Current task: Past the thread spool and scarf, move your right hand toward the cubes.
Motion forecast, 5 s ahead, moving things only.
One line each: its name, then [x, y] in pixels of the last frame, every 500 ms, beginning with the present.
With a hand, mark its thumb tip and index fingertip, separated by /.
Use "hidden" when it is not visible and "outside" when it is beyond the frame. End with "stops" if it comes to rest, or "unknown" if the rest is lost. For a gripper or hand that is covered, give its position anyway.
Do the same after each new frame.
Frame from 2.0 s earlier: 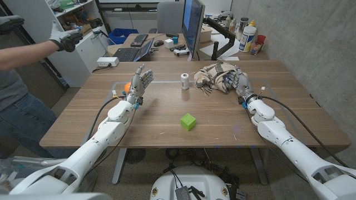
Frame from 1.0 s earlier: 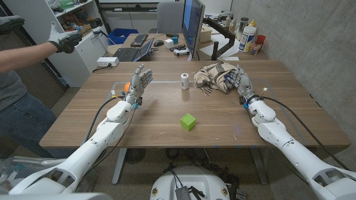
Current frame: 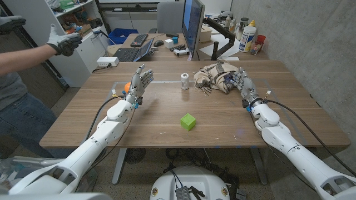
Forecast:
left robot hand: [144, 64]/[152, 70] [144, 64]/[152, 69] [145, 63]/[152, 68] [145, 63]/[153, 68] [146, 63]/[153, 69] [147, 62]/[154, 68] [148, 61]/[155, 67] [149, 60]/[156, 66] stops
right robot hand: [241, 68]/[233, 72] [243, 70]/[236, 73] [246, 70]/[239, 74] [248, 72]/[241, 75] [249, 74]/[241, 76] [248, 74]/[241, 76] [244, 73]/[237, 76] [241, 73]/[234, 75] [238, 73]/[231, 74] [232, 75]/[228, 71] [224, 75]/[222, 66]
gloved human hand on the right: [52, 24]/[78, 34] [51, 25]/[78, 34] [47, 26]/[75, 34] [41, 26]/[70, 34] [31, 27]/[62, 33] [22, 25]/[54, 31] [13, 25]/[46, 28] [4, 25]/[37, 25] [0, 28]/[27, 23] [0, 30]/[17, 19] [0, 30]/[9, 17]

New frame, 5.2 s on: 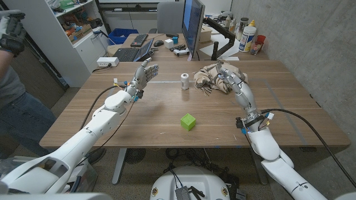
left robot hand: [150, 58]/[157, 65] [150, 57]/[157, 64] [150, 57]/[156, 63] [150, 57]/[156, 63] [149, 57]/[156, 64] [149, 58]/[156, 64] [148, 59]/[155, 65] [146, 59]/[155, 66] [145, 60]/[153, 66] stops
right robot hand: [221, 76]/[219, 64] [218, 76]/[217, 68] [213, 82]/[211, 71] [206, 91]/[203, 74] [199, 96]/[196, 78] [191, 102]/[188, 82] [187, 106]/[183, 87] [182, 110]/[179, 91] [179, 113]/[175, 95] [177, 115]/[173, 98] [175, 116]/[171, 99]
gloved human hand on the left: [20, 11]/[25, 14] [19, 10]/[24, 13] [19, 10]/[24, 13] [18, 10]/[23, 13] [18, 10]/[22, 14] [17, 10]/[22, 14] [16, 11]/[21, 14] [14, 12]/[19, 14] stops
gloved human hand on the right: [0, 29]/[6, 17] [0, 29]/[6, 17] [0, 31]/[3, 18] [0, 32]/[2, 20] [0, 33]/[2, 22] [0, 34]/[2, 24] [0, 36]/[3, 26] [0, 38]/[4, 28] [0, 39]/[7, 31] [1, 41]/[10, 33] [2, 42]/[13, 35]

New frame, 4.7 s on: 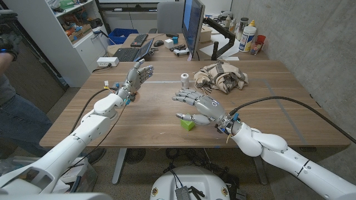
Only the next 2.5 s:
right robot hand: [176, 115]/[172, 98] [174, 117]/[170, 100] [172, 118]/[168, 102] [170, 120]/[167, 104] [170, 121]/[166, 107] [170, 122]/[166, 109]
gloved human hand on the right: [1, 42]/[11, 34] [3, 43]/[14, 36] [5, 44]/[17, 38] [7, 46]/[19, 40] [10, 47]/[22, 42] [11, 48]/[24, 43]

